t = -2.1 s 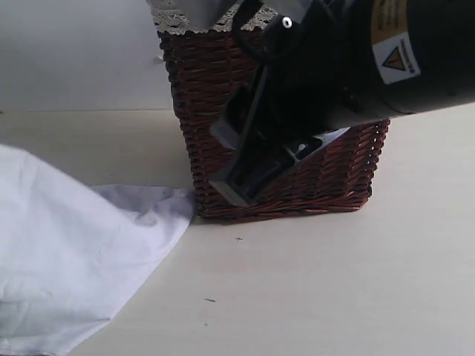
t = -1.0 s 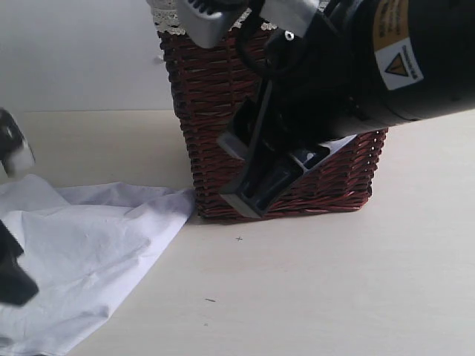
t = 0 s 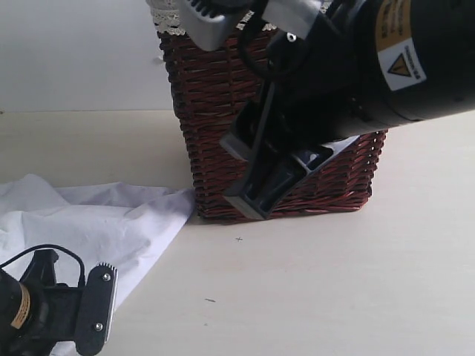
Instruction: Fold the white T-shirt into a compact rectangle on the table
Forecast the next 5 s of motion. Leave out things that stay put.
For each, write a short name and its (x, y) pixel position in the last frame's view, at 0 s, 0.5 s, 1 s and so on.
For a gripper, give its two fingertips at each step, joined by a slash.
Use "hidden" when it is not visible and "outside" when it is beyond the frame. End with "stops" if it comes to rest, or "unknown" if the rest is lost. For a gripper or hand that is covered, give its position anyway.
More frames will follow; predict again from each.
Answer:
white T-shirt with red lettering: (70, 256) (77, 235) (75, 237) (75, 268) (89, 282) (89, 282) (89, 282) (100, 280) (118, 279) (129, 279) (124, 259)
robot's left gripper: (67, 329)/outside (48, 328)/(47, 332) (25, 224)/(26, 228) (37, 231)/(39, 235) (11, 263)/outside outside outside outside (75, 265)/(114, 324) (148, 256)/(188, 296) (122, 264)/(126, 268)
robot's right gripper: (268, 112)/(308, 72) (271, 115)/(310, 75) (276, 116)/(315, 75) (252, 152)/(285, 107) (184, 255)/(211, 206) (91, 299)/(133, 240) (58, 271)/(108, 218) (175, 268)/(180, 259) (211, 168)/(212, 166) (212, 174)/(213, 172) (240, 168)/(241, 166)

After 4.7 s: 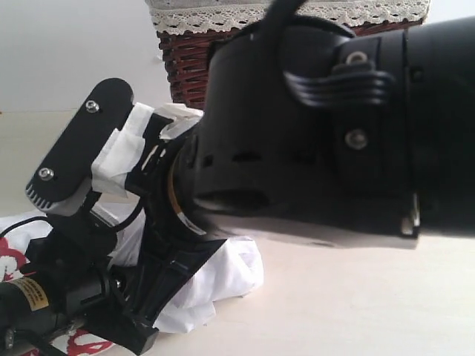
white T-shirt with red lettering: (126, 274) (122, 248) (100, 208) (59, 237) (64, 252) (69, 266) (73, 277) (74, 273) stops
robot's left gripper: (142, 274)/(148, 279) (63, 195)/(69, 197) outside outside outside outside outside outside/(7, 265) outside/(21, 310) outside outside
robot's right gripper: (215, 174)/(217, 172) (229, 133)/(230, 132) (180, 18)/(182, 17) (186, 46)/(226, 1) (225, 46)/outside (231, 38)/outside (227, 54)/(272, 6) (229, 58)/(272, 13) (227, 62)/(270, 17) (227, 64)/(269, 19) (228, 63)/(268, 21)

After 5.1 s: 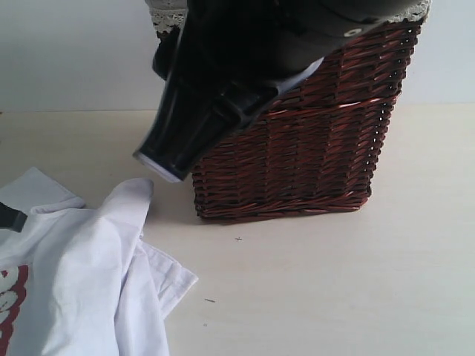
white T-shirt with red lettering: (76, 271) (73, 257) (65, 244) (61, 239) (61, 239) (61, 239) (62, 239) (64, 241) (68, 243) (79, 253) (83, 256)
robot's left gripper: outside (6, 239)/(7, 239) outside outside (14, 174)/(14, 174) (26, 186)/(26, 186) (26, 205)/(26, 205) (12, 195)/(12, 195) (12, 210)/(12, 209) outside (24, 192)/(25, 192)
robot's right gripper: (228, 63)/(267, 22) (230, 65)/(262, 32) (232, 63)/(261, 34) (241, 99)/(243, 97) (207, 228)/(207, 227) (167, 225)/(167, 225) (192, 216)/(192, 216) (182, 212)/(182, 212) (205, 237)/(205, 237) (231, 256)/(231, 256) (219, 261)/(220, 261)

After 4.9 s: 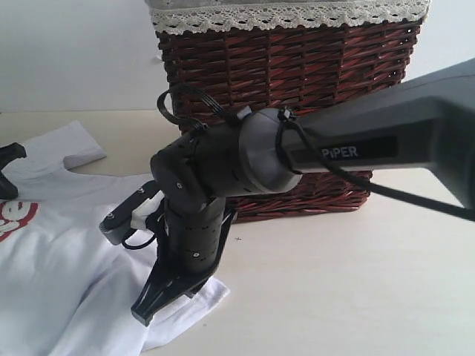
white T-shirt with red lettering: (82, 256) (87, 258) (92, 260) (96, 263) (96, 263) (96, 263) (96, 263) (98, 262) (111, 239) (113, 243) (113, 246)
robot's left gripper: (22, 194)/(22, 194) (20, 194)/(20, 194) (5, 200)/(5, 200) outside outside (8, 252)/(14, 256) (18, 308)/outside (24, 323)/(23, 328) (71, 182)/(74, 228) (42, 106)/(84, 142) (17, 255)/(53, 290)
robot's right gripper: (217, 258)/(217, 258) (235, 270)/(236, 269) (277, 296)/(277, 296) (236, 237)/(236, 237) (206, 156)/(206, 156) (279, 76)/(299, 62) (300, 57)/(324, 42) (298, 62)/(323, 47) stops

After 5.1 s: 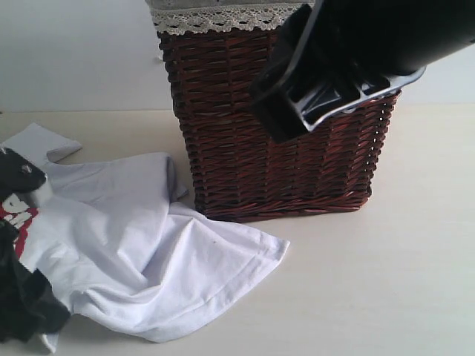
white T-shirt with red lettering: (113, 246) (113, 246) (113, 242) (114, 236) (115, 230) (110, 239) (108, 243) (108, 243) (108, 227) (108, 231) (108, 244)
robot's left gripper: (32, 293)/(65, 330) (49, 335)/outside (43, 307)/(74, 337) (34, 333)/(36, 335) (8, 205)/(9, 207) (43, 203)/(72, 232) outside (28, 348)/outside outside (41, 132)/(54, 143) (48, 213)/(84, 231)

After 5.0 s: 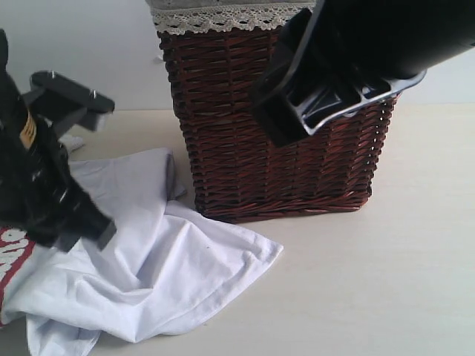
robot's left gripper: (40, 235)/(72, 254) outside (34, 349)/outside (75, 342)/outside (57, 355)/outside (32, 348)/outside (8, 337)/(9, 341) outside outside outside outside
robot's right gripper: (299, 66)/(323, 52) (300, 71)/(324, 56) (302, 76)/(326, 61) (302, 76)/(325, 61) (302, 76)/(325, 61) (303, 78)/(326, 63) (303, 78)/(327, 63) (303, 78)/(327, 63) (297, 84)/(320, 69) stops

